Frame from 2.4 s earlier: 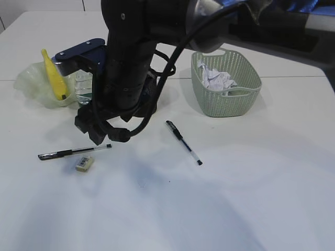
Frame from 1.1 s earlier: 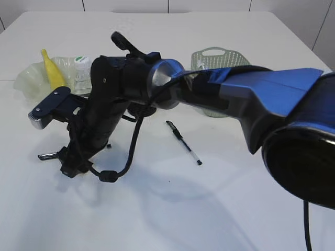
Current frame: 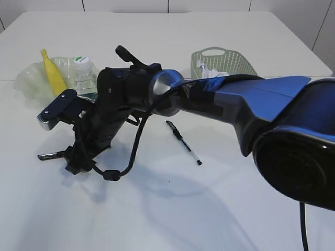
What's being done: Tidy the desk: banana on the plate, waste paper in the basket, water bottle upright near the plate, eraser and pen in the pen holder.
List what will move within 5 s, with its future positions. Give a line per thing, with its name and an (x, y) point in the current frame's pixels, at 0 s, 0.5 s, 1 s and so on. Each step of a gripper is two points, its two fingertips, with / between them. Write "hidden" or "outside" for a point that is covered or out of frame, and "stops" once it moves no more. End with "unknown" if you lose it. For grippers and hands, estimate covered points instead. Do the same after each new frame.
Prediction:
small yellowish eraser: hidden hidden hidden hidden hidden (85, 160) (100, 135) (139, 88) (146, 77) (148, 72) (147, 67)
robot's right gripper: (66, 170)/(80, 149) (67, 176)/(82, 156) (70, 172)/(78, 161) (70, 173)/(78, 162) (69, 174)/(77, 164) (72, 161)/(80, 152) (87, 136)/(96, 129) (124, 88)/(132, 82) (154, 61)/(163, 57) (146, 61)/(155, 57) (140, 64)/(149, 60)

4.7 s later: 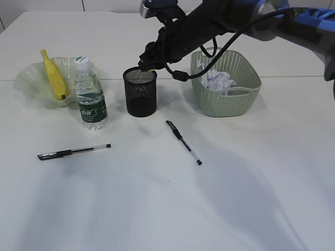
small yellowish eraser: (149, 69) (146, 64) hidden hidden hidden (137, 107) stops
robot's right gripper: (141, 67)/(150, 63) (138, 60)/(147, 57) (136, 58)/(145, 55) (135, 56)/(144, 53) (135, 56)/(145, 53) (134, 56)/(145, 52) (144, 78)/(155, 74) (166, 82)/(179, 80) (167, 96)/(180, 93) (165, 118)/(178, 114) (167, 125)/(180, 121)

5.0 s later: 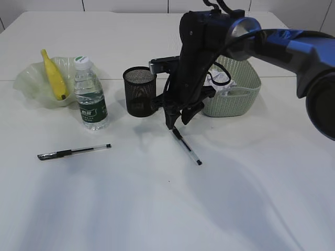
black and clear pen: (184, 143) (184, 143) (184, 143) (184, 143) (183, 137) (183, 126) (182, 111) (160, 82) (152, 69) (160, 48) (171, 41)
robot's right gripper: (168, 126)/(180, 122) (168, 133)/(180, 129) (169, 136)/(181, 132) (171, 142)/(184, 138) (176, 140)/(180, 139) (177, 139)/(179, 139) (175, 108)/(177, 107) (152, 75)/(154, 75) (146, 64)/(147, 63) (154, 42)/(156, 41) (173, 48)/(175, 48)

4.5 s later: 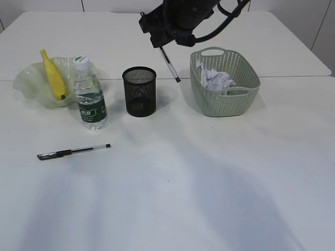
black and clear pen: (160, 47) (171, 41) (172, 46) (159, 50) (152, 46) (145, 46) (143, 46) (142, 45) (142, 54) (141, 59) (139, 69)
robot's right gripper: (155, 43)/(157, 43) (173, 48)/(175, 47) (168, 38)/(170, 37) (152, 50)/(154, 50) (149, 42)/(151, 42) (142, 43)/(144, 43) (140, 38)/(142, 38) (139, 41)/(141, 41) (139, 49)/(140, 48) (137, 49)/(142, 48) (135, 49)/(144, 48)

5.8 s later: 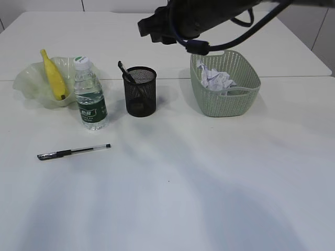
robot's left gripper: outside outside outside/(5, 114) (10, 112)/(18, 131) (37, 123)/(41, 139) (50, 138)/(48, 155) (54, 141)/(52, 157) (57, 151)/(55, 165) (61, 151)/(60, 165) (60, 160)/(60, 163) (59, 168)/(59, 169)
robot's right gripper: (152, 36)/(163, 33) (201, 79)/(213, 75) (207, 88)/(219, 83) (209, 87)/(221, 83) (209, 87)/(221, 82) (210, 91)/(222, 86) (209, 95)/(221, 91) stops

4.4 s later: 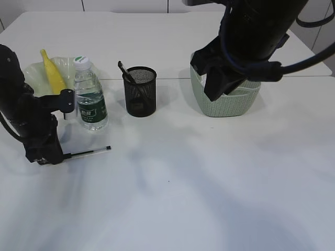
black and clear pen: (74, 155) (74, 160) (73, 150) (73, 136) (73, 112) (76, 94) (89, 92) (102, 89) (110, 80) (115, 71) (118, 67)
robot's left gripper: (60, 159)/(60, 163) (59, 168)/(59, 170) (60, 156)/(60, 157) (59, 142)/(59, 143) (57, 119)/(57, 120) (60, 103)/(59, 105) (79, 104)/(79, 106) (85, 102)/(85, 103) (94, 94)/(94, 96) (103, 84)/(104, 85) (108, 78)/(108, 79)
robot's right gripper: (209, 95)/(220, 91) (209, 95)/(220, 91) (209, 96)/(220, 91) (209, 96)/(220, 91) (244, 152)/(254, 145) (203, 138)/(213, 138) (144, 97)/(152, 105) (135, 110)/(142, 116) (131, 106)/(138, 111) (126, 87)/(133, 92) (124, 74)/(130, 79)

